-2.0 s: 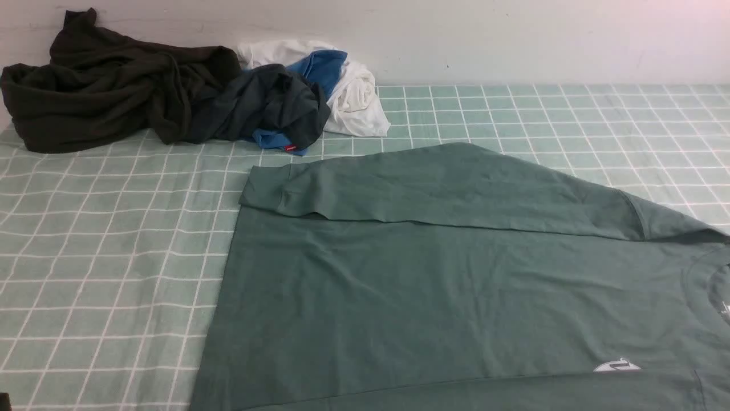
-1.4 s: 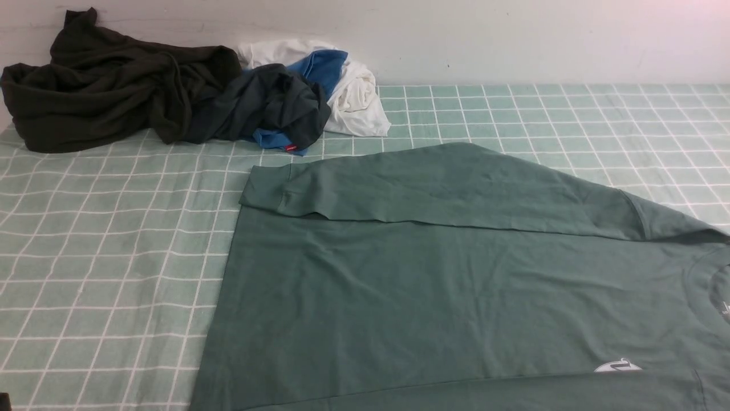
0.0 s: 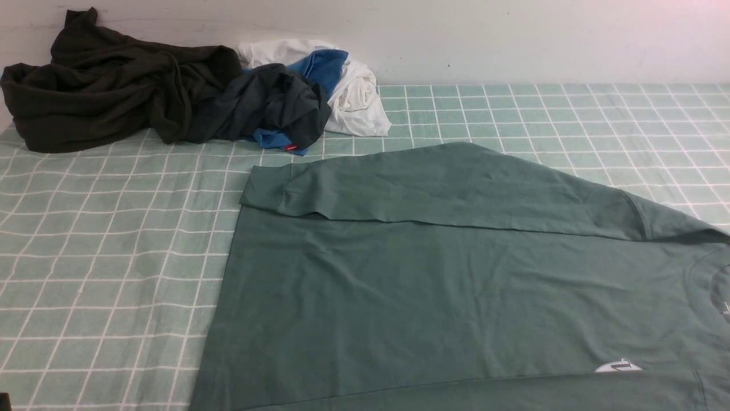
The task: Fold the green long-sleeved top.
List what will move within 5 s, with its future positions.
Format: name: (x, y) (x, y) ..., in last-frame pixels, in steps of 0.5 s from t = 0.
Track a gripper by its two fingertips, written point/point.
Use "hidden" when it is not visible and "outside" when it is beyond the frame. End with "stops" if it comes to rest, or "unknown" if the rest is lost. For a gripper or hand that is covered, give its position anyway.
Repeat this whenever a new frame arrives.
robot's left gripper: (5, 408)/(5, 408) (14, 404)/(14, 404) (41, 366)/(41, 366) (53, 351)/(53, 351) (104, 357)/(106, 358) (208, 410)/outside outside (278, 275)/(279, 275) (297, 215)/(298, 216) (296, 211)/(312, 225) (233, 175)/(265, 183)
robot's right gripper: outside outside outside outside (718, 296)/(718, 296) (665, 407)/(665, 407) (654, 385)/(654, 385) (654, 357)/(654, 357) (698, 336)/(698, 336) (693, 306)/(693, 306) (664, 309)/(664, 309)

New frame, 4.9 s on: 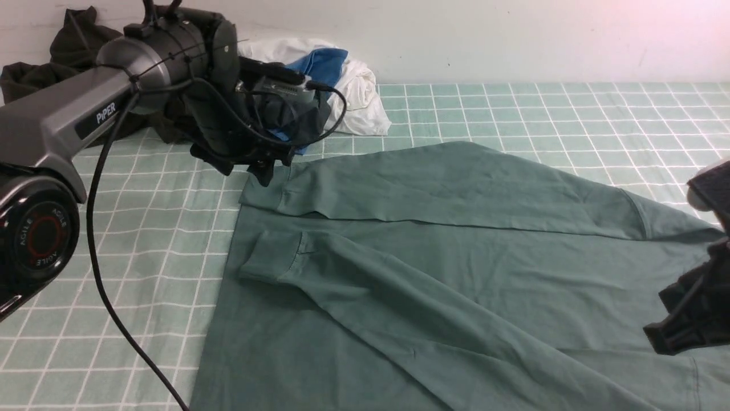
green long-sleeved top: (468, 313) (468, 313) (467, 312) (465, 309) (463, 309) (463, 317) (463, 322) (463, 322) (457, 325) (448, 330) (443, 333)
robot's left gripper: (238, 173)/(270, 182) (246, 189)/(269, 193) (258, 191)/(259, 191) (277, 132)/(278, 132) (256, 198)/(257, 199) (207, 387)/(215, 390) outside outside outside outside outside
robot's right gripper: (672, 302)/(672, 302) (654, 310)/(654, 310) (653, 309)/(653, 309) (648, 303)/(648, 303) (666, 281)/(666, 281) (659, 301)/(659, 301) (658, 378)/(658, 378) (644, 368)/(644, 368) (643, 369)/(643, 369) outside outside

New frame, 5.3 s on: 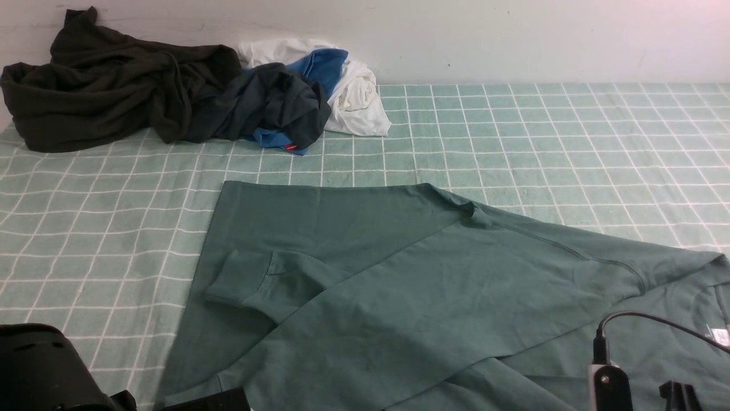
green long-sleeved top: (443, 333) (443, 333) (431, 288) (426, 253) (428, 252) (424, 256) (424, 257) (443, 257) (448, 250) (401, 254) (379, 262)
robot's left gripper: outside outside (170, 240)/(171, 242) (221, 169)/(222, 170) (225, 148)/(244, 164) (239, 197)/(255, 205) (222, 317)/(222, 317) (213, 312)/(213, 312) (165, 210)/(165, 210) (31, 183)/(31, 183) outside
robot's right gripper: outside outside (599, 240)/(600, 237) (550, 188)/(551, 186) (556, 154)/(579, 139) (666, 208)/(705, 199) (705, 281)/outside (719, 284)/(726, 284) outside (341, 139)/(342, 138) (245, 166)/(275, 147)

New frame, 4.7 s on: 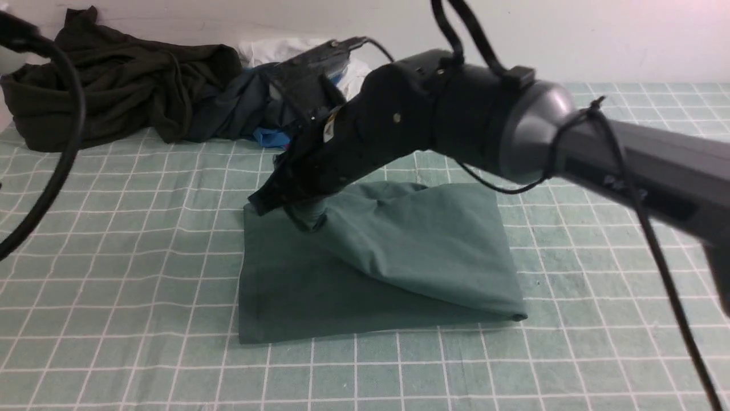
robot's left gripper: outside outside outside outside outside outside outside outside outside outside (8, 378)/(8, 378)
robot's right gripper: (280, 190)/(284, 187) (302, 179)/(335, 151) (432, 129)/(436, 125) (620, 197)/(620, 197) (645, 224)/(645, 224) (729, 267)/(729, 267) outside outside stops

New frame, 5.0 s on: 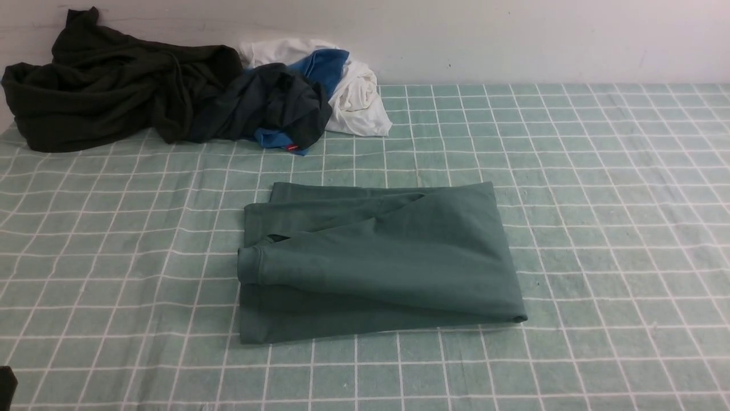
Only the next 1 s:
robot's left gripper: (8, 378)/(8, 378) (25, 409)/(25, 409) (24, 409)/(24, 409)

